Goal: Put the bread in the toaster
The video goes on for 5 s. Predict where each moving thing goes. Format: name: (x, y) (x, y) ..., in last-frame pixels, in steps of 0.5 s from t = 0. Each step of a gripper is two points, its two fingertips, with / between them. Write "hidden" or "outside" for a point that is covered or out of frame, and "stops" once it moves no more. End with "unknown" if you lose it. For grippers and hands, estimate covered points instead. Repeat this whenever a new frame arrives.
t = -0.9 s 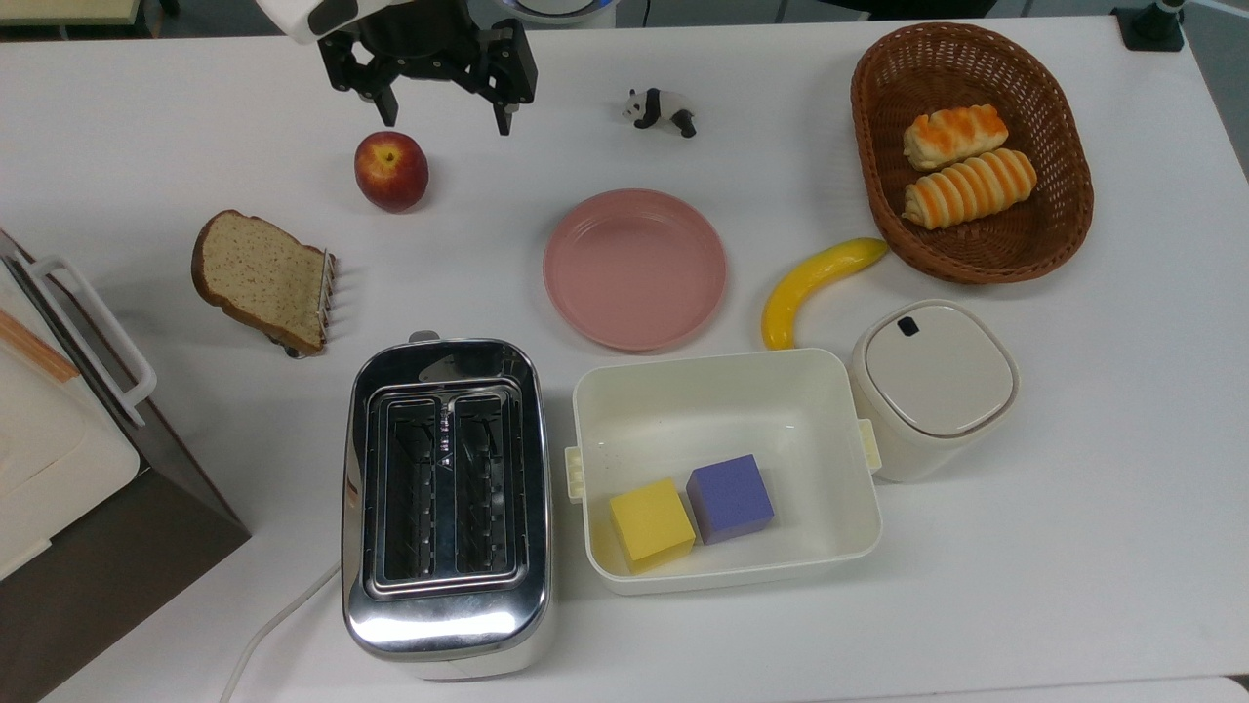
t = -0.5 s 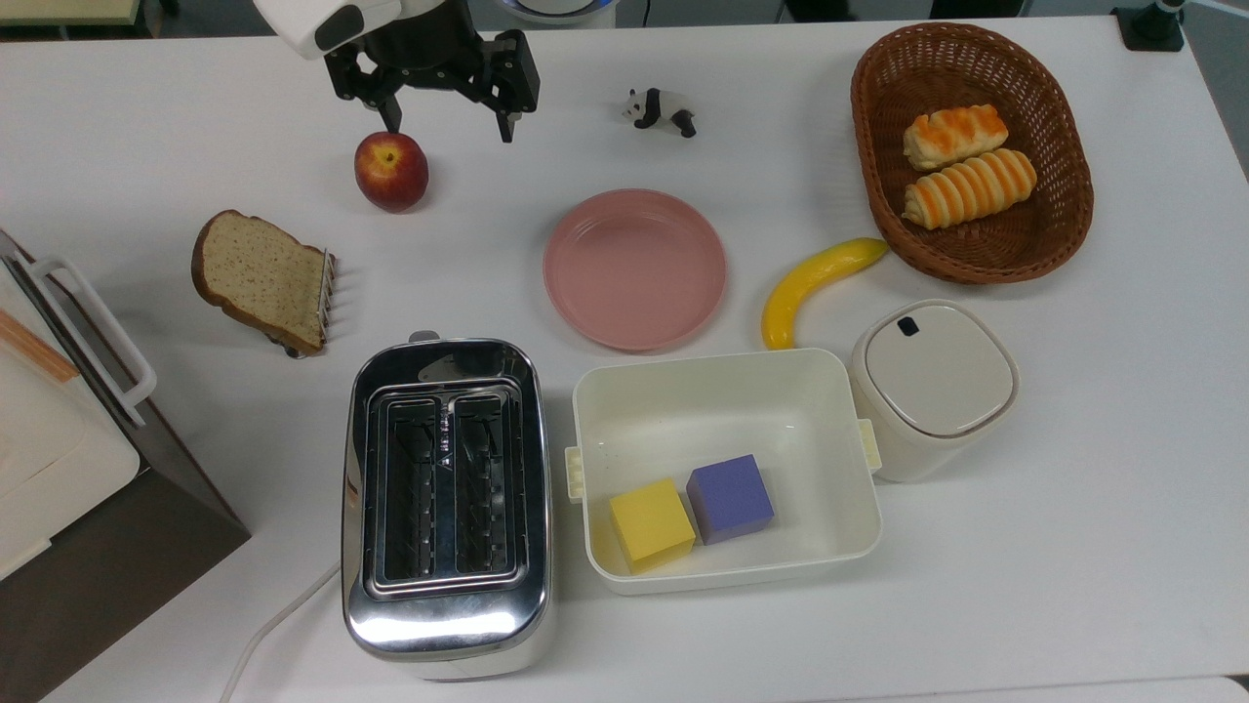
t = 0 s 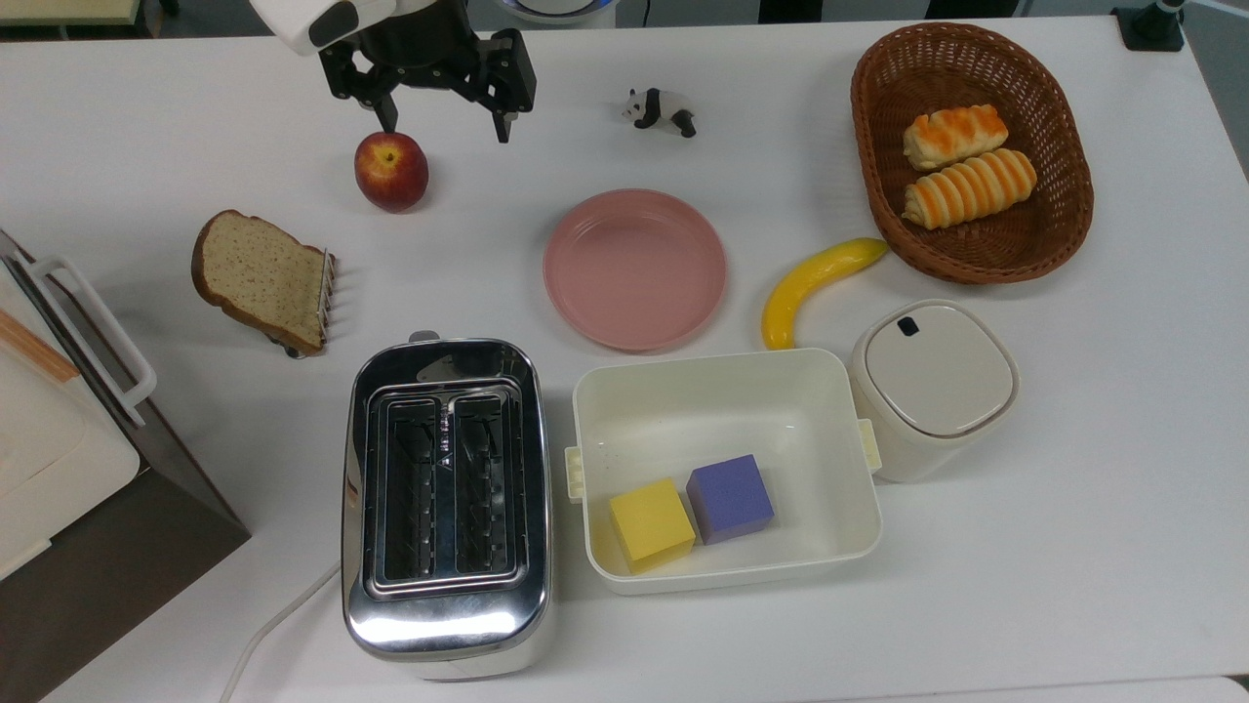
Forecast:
slice of bread: (263, 281) (263, 281) (263, 281) (263, 281) (263, 281) (267, 266) (307, 220) (327, 273) (371, 324) (449, 402) (458, 435)
gripper: (396, 124)/(502, 132) (303, 122)/(407, 137) (140, 128)/(235, 148) (144, 216)/(230, 236) (188, 251)/(268, 266) (235, 251)/(249, 253) (276, 193)/(286, 193) (283, 227)/(295, 227) (336, 264)/(350, 264) (428, 340)/(443, 340) (446, 373)/(461, 372)

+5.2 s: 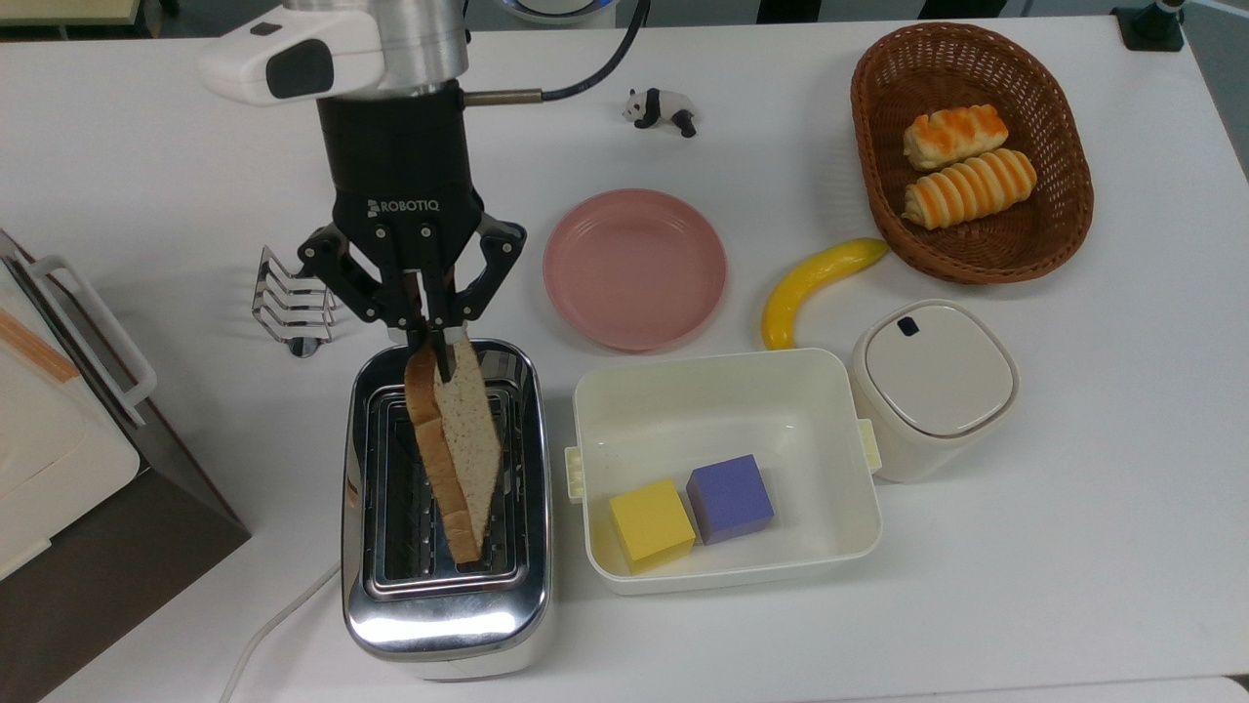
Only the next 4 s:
slice of bread: (453, 441) (443, 453) (471, 457) (446, 435) (466, 459) (479, 483) (491, 477) stops
gripper: (429, 378)/(444, 378) (424, 394)/(438, 394) (456, 395)/(471, 395) (425, 381)/(439, 381) (452, 371)/(476, 371) (399, 359)/(522, 359) (396, 322)/(521, 335) (391, 89)/(507, 100) (395, 38)/(505, 48)

